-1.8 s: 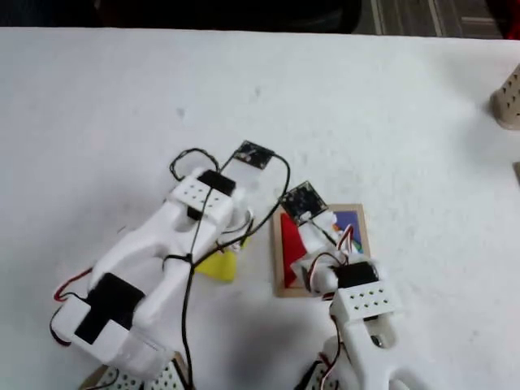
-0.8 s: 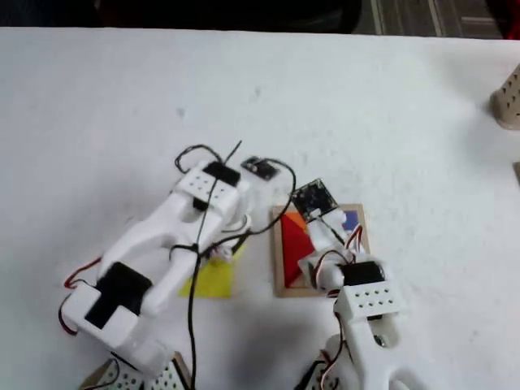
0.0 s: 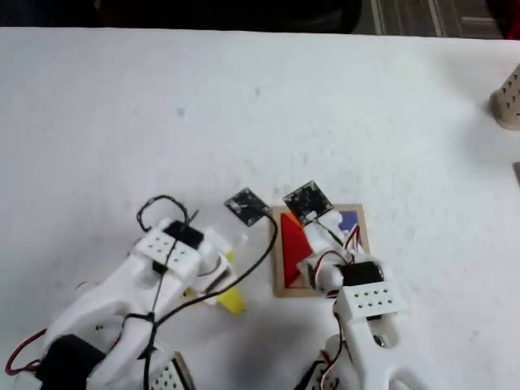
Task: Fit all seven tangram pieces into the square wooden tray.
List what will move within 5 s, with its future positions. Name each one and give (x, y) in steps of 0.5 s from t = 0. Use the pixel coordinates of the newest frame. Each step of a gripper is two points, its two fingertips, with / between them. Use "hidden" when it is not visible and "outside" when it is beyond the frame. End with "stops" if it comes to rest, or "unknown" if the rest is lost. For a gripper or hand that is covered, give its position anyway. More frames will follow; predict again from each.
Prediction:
yellow triangle piece: (212, 281) (212, 281) (208, 280) (206, 235) (203, 190) (202, 187) (200, 184) (197, 179) (193, 173) (194, 174) (202, 175)
left gripper: (242, 313)/(193, 272) (242, 309)/(197, 268) (230, 297)/(193, 265) (229, 244)/(180, 225) (227, 190)/(167, 186) (222, 183)/(165, 182) (216, 175)/(163, 178) (210, 165)/(159, 173) (204, 152)/(154, 168) (202, 146)/(155, 168) (223, 169)/(174, 173)

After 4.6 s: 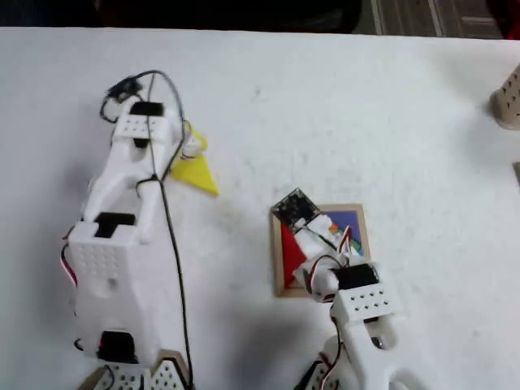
yellow triangle piece: (195, 174) (204, 176) (208, 175) (208, 174) (206, 176) (198, 192) (187, 205) (182, 208) stops
left gripper: (204, 147)/(156, 168) (228, 174)/(179, 174) (227, 173)/(177, 169) (216, 147)/(170, 152) (222, 157)/(193, 157) (228, 188)/(207, 183) (208, 208)/(191, 200) (201, 216)/(177, 201) (209, 220)/(170, 195) (211, 217)/(174, 193) (213, 217)/(175, 194)

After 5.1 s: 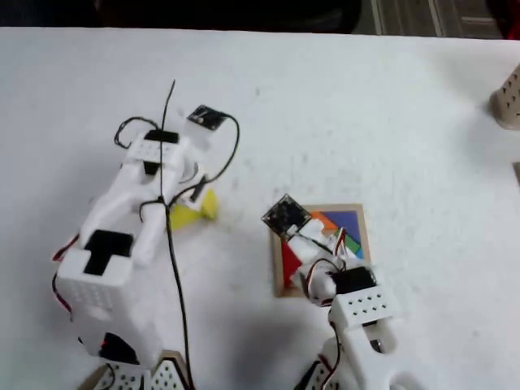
yellow triangle piece: (184, 211) (190, 218) (193, 218) (195, 214) (197, 210) (210, 217) (229, 232) (230, 230) (232, 227) (239, 215) (240, 212)
left gripper: (213, 218)/(175, 194) (223, 239)/(192, 214) (235, 223)/(186, 201) (225, 219)/(189, 197) (221, 213)/(192, 193) (229, 224)/(204, 205) (245, 245)/(223, 227) (257, 236)/(212, 215) (263, 236)/(215, 214) (254, 229)/(221, 212) (267, 213)/(217, 202)

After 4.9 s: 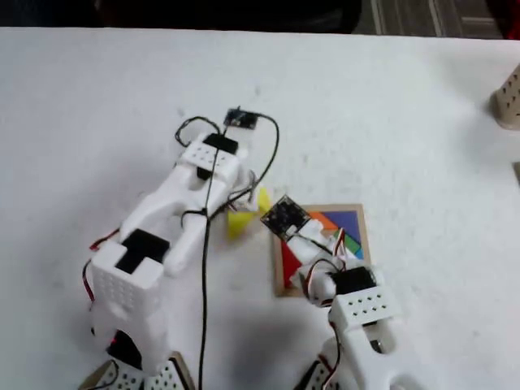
yellow triangle piece: (240, 212) (239, 211) (235, 214) (230, 217) (230, 215) (232, 204) (234, 198) (247, 200) (264, 198) (270, 195) (276, 190)
left gripper: (267, 214)/(217, 204) (264, 206)/(219, 195) (266, 209)/(218, 194) (267, 219)/(215, 200) (259, 220)/(214, 200) (256, 209)/(217, 191) (255, 201)/(221, 186) (258, 216)/(233, 197) (266, 233)/(249, 208) (276, 218)/(257, 202) (281, 208)/(261, 196)

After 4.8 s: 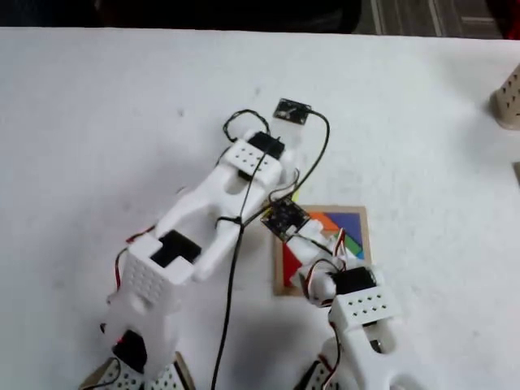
yellow triangle piece: (273, 193) (280, 187) (286, 182) (295, 180) (309, 182) (322, 184) (330, 185) stops
left gripper: (282, 210)/(262, 197) (280, 206)/(261, 195) (278, 203)/(260, 192) (283, 197)/(262, 188) (300, 187)/(266, 181) (317, 177)/(270, 174) (329, 191)/(280, 179) (334, 220)/(295, 192) (312, 204)/(281, 182) (242, 188)/(220, 177) (158, 206)/(139, 197)
right gripper: (305, 271)/(315, 262) (305, 271)/(315, 262) (305, 271)/(315, 262) (318, 267)/(329, 260) (351, 260)/(363, 256) (384, 252)/(397, 253) (422, 260)/(435, 265) (443, 281)/(455, 287) (425, 268)/(438, 272) (403, 230)/(417, 233) (372, 193)/(387, 195)

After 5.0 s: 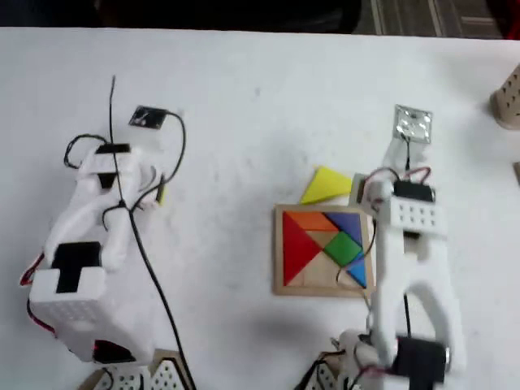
yellow triangle piece: (330, 185) (308, 185) (286, 184) (264, 189) (242, 197) (225, 204) (225, 204) (225, 205) (224, 208) (223, 214) (222, 219)
left gripper: (158, 206)/(139, 197) (156, 209)/(137, 201) (154, 212)/(135, 204) (153, 213)/(134, 206) (153, 213)/(134, 206) (162, 212)/(136, 207) (208, 204)/(159, 208) (242, 197)/(188, 202) (244, 198)/(193, 198) (242, 206)/(193, 202) (240, 214)/(193, 206)
right gripper: (372, 193)/(387, 195) (338, 184)/(352, 183) (304, 174)/(318, 172) (279, 180)/(293, 177) (261, 198)/(274, 193) (255, 208)/(268, 202) (284, 193)/(298, 190) stops

